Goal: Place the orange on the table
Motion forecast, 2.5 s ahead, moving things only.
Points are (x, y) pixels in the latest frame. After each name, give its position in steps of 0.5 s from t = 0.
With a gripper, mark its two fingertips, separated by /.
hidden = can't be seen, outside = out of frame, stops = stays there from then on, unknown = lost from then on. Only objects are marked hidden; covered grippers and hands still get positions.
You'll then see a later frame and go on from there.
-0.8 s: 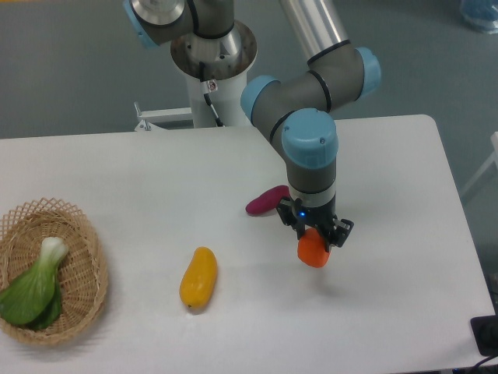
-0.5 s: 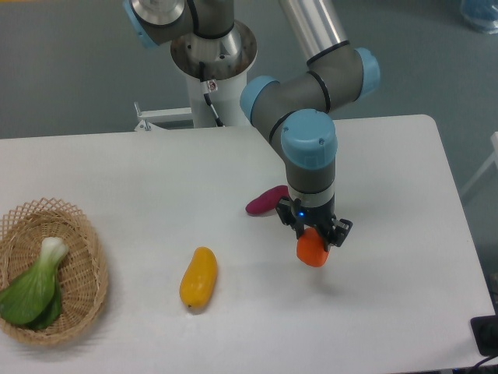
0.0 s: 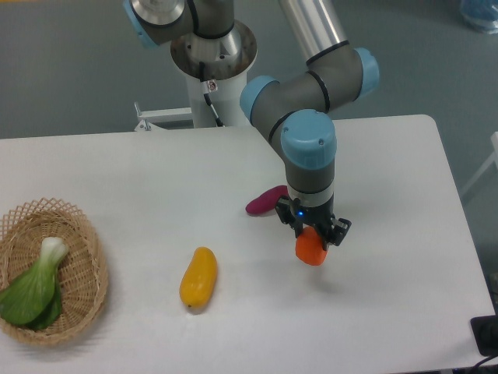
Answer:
orange: (311, 247) (310, 243) (303, 244) (298, 249) (295, 252) (295, 252)
gripper: (319, 244)/(307, 239) (316, 241)/(304, 235) (310, 241)/(299, 235) (319, 248)/(283, 230) (321, 252)/(283, 236) (360, 239)/(317, 226)

